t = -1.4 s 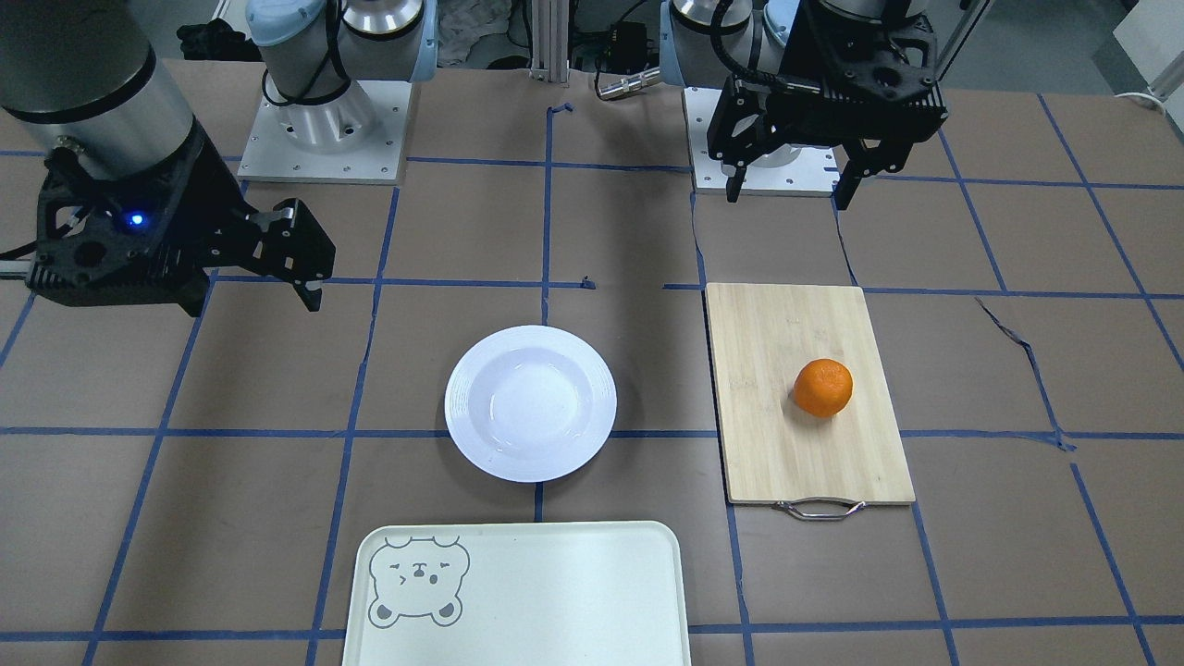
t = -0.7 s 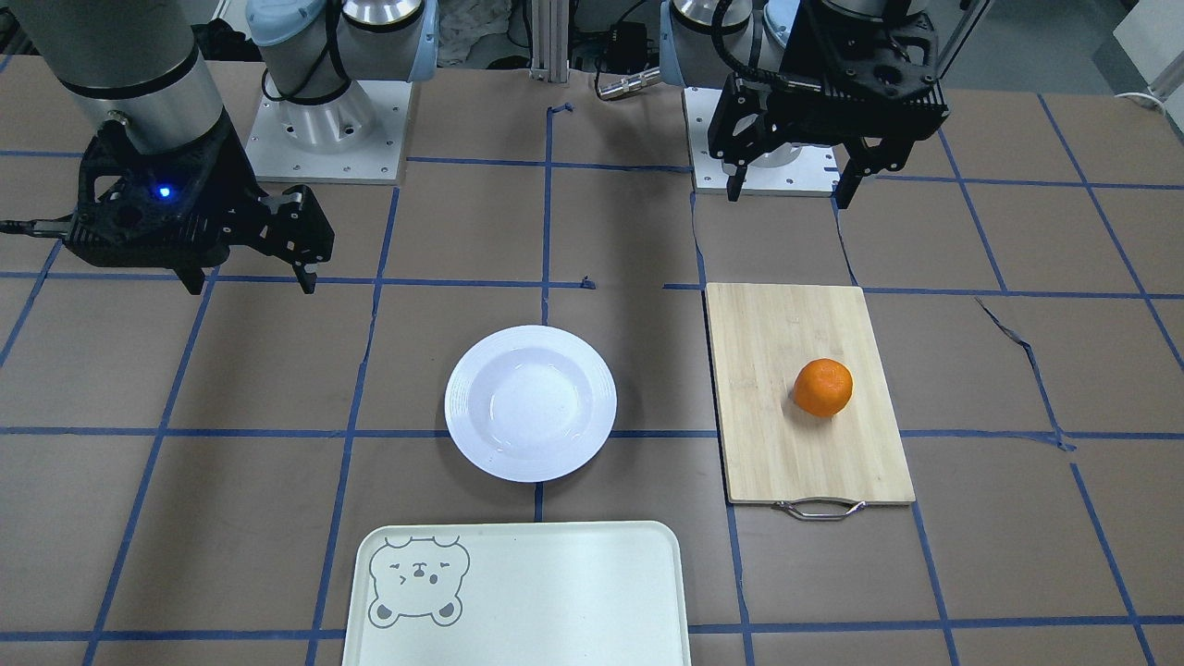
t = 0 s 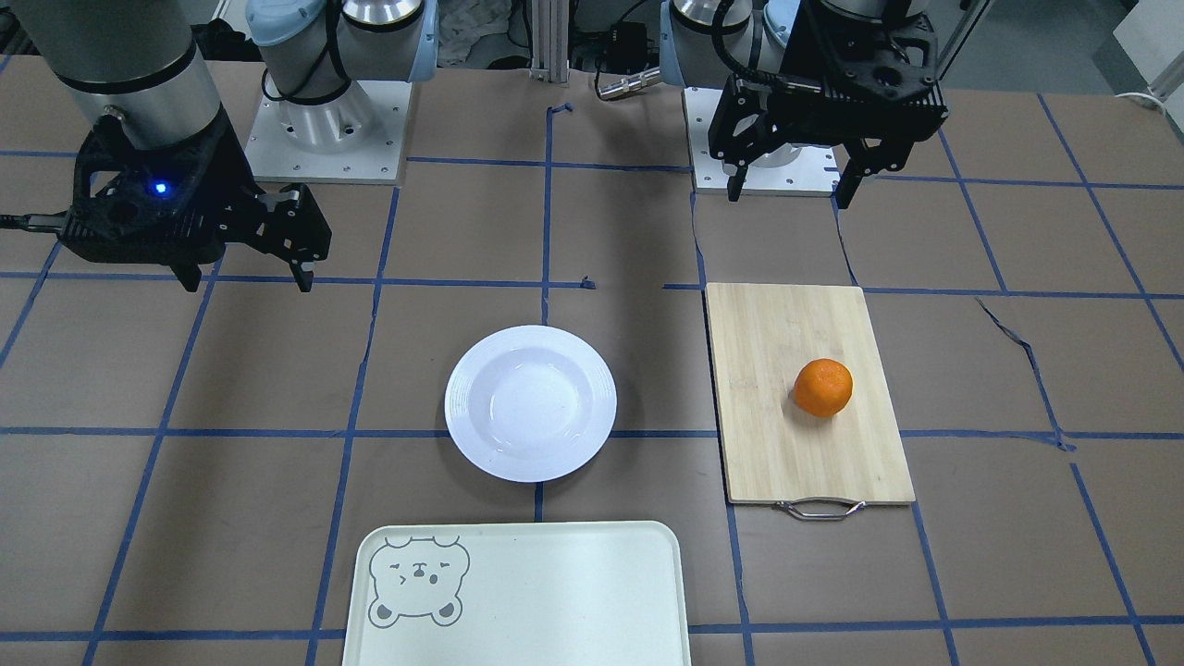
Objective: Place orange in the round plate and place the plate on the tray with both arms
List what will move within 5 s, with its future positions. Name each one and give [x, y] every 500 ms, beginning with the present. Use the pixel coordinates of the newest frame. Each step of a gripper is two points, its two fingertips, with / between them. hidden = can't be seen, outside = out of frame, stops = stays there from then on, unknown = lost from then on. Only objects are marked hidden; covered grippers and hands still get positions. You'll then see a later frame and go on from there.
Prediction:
orange: [823, 387] [823, 387] [823, 387] [823, 387] [823, 387] [823, 387] [815, 387] [770, 386] [725, 385] [647, 388] [569, 391]
robot's left gripper: [836, 203]/[738, 197] [857, 210]/[758, 209] [863, 260]/[778, 263] [874, 344]/[801, 341] [857, 366]/[790, 362] [856, 384]/[791, 378] [849, 391]/[799, 386] [843, 390]/[792, 390] [748, 370]/[700, 384] [625, 357]/[585, 386] [566, 370]/[534, 404]

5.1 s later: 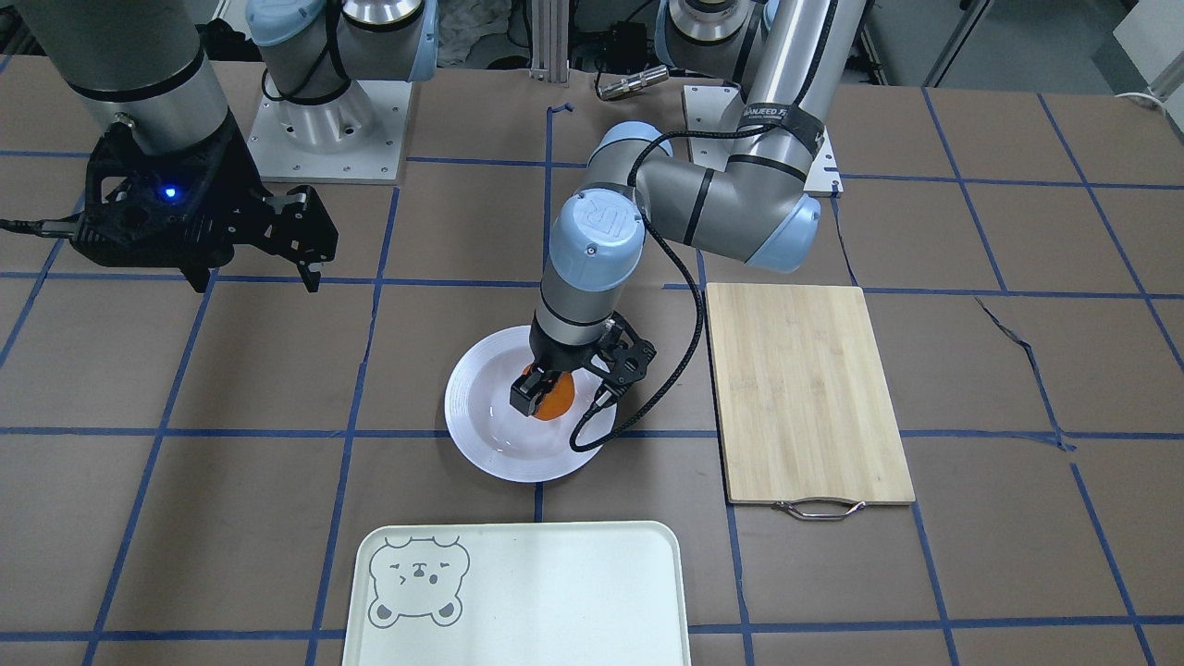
orange: [549, 392] [548, 395] [546, 398] [546, 400] [546, 400] [546, 400] [546, 400] [546, 400] [549, 404] [552, 417] [552, 459]
white round plate: [531, 403] [531, 403] [531, 403] [531, 403] [531, 403] [531, 403] [531, 403] [531, 403] [532, 407] [531, 416] [527, 449]
robot's left gripper: [564, 371]/[532, 406] [570, 372]/[522, 415] [608, 356]/[544, 391] [717, 278]/[629, 285] [850, 234]/[750, 213] [866, 230]/[765, 209] [858, 251]/[759, 247] [823, 260]/[726, 251] [822, 267]/[728, 258] [859, 275]/[770, 272] [871, 280]/[781, 278]
robot's right gripper: [313, 287]/[212, 285] [313, 287]/[212, 285] [343, 302]/[249, 304] [421, 383]/[349, 385] [462, 408]/[404, 409] [472, 415]/[418, 415] [489, 413]/[439, 412] [501, 407]/[455, 406] [492, 407]/[475, 406] [483, 410]/[478, 409] [477, 424]/[472, 424]

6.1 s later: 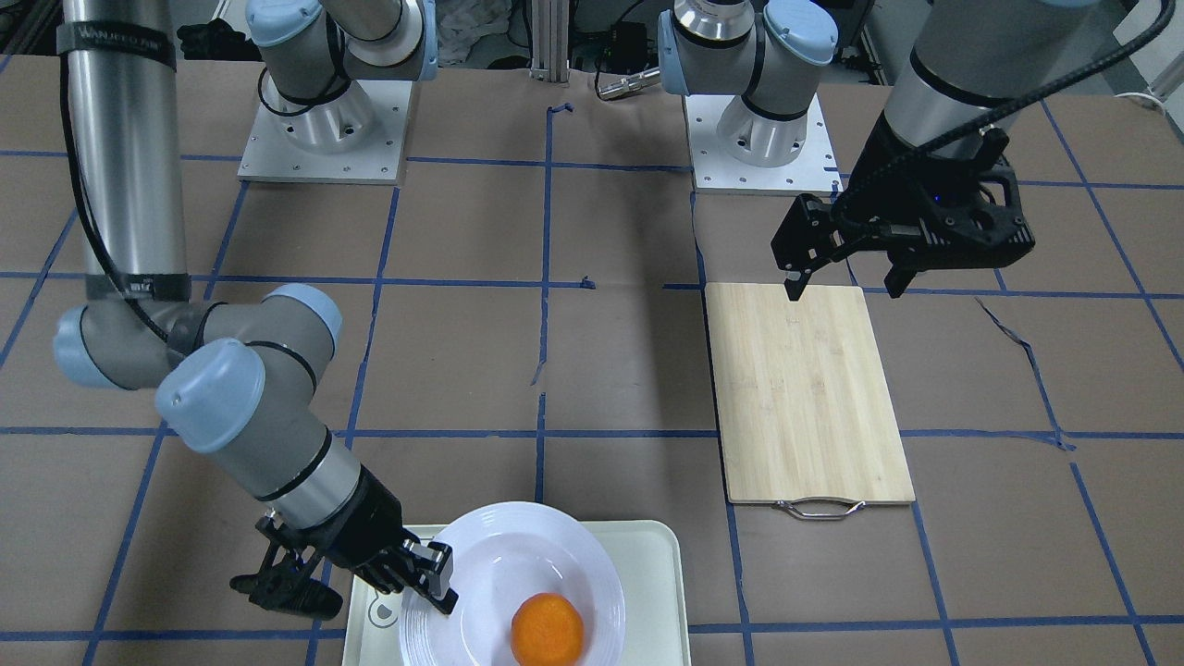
orange: [548, 631] [544, 659] stops
white round plate: [512, 601] [512, 628] [511, 633] stops
robot's left gripper: [886, 291]/[795, 294] [888, 265]/[795, 268] [875, 250]/[785, 252] stops
robot's right gripper: [447, 602]/[442, 602] [450, 636]/[445, 635] [435, 646]/[412, 640] [380, 644]/[319, 622] [341, 600]/[269, 580] [301, 485]/[213, 468] [277, 328]/[173, 323] [281, 293]/[173, 295] [280, 294]/[173, 296] [279, 291]/[173, 292] [282, 286]/[177, 287]

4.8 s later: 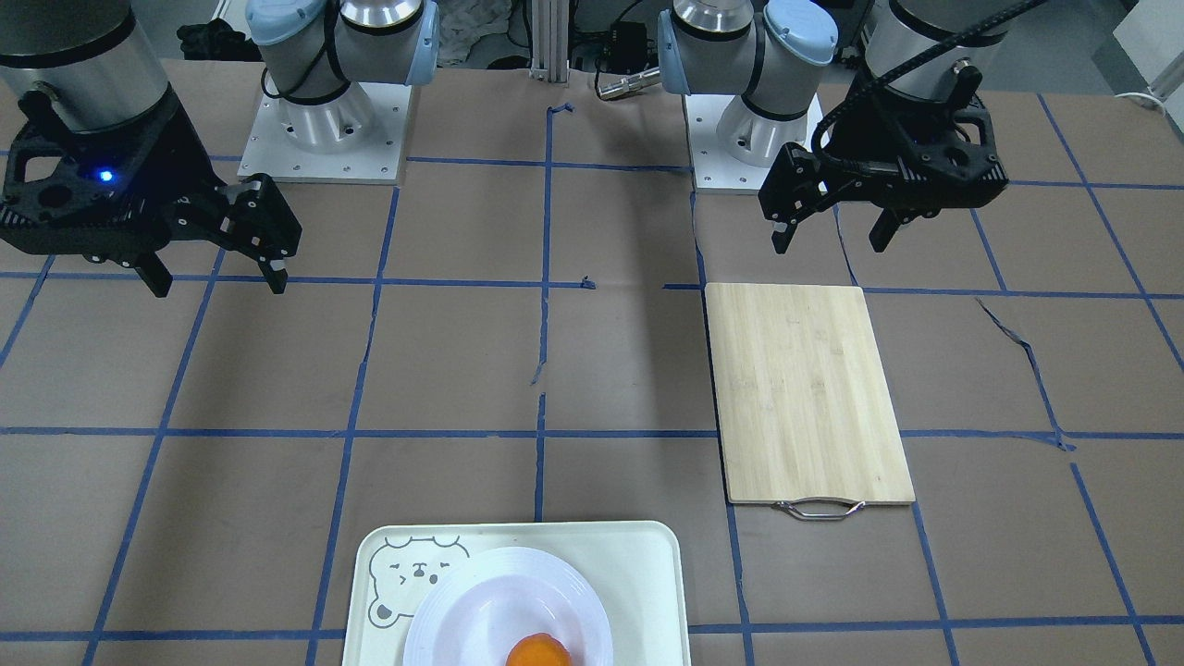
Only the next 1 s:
robot's left gripper: [870, 246]/[782, 248] [874, 244]/[784, 246] [883, 267]/[792, 269]

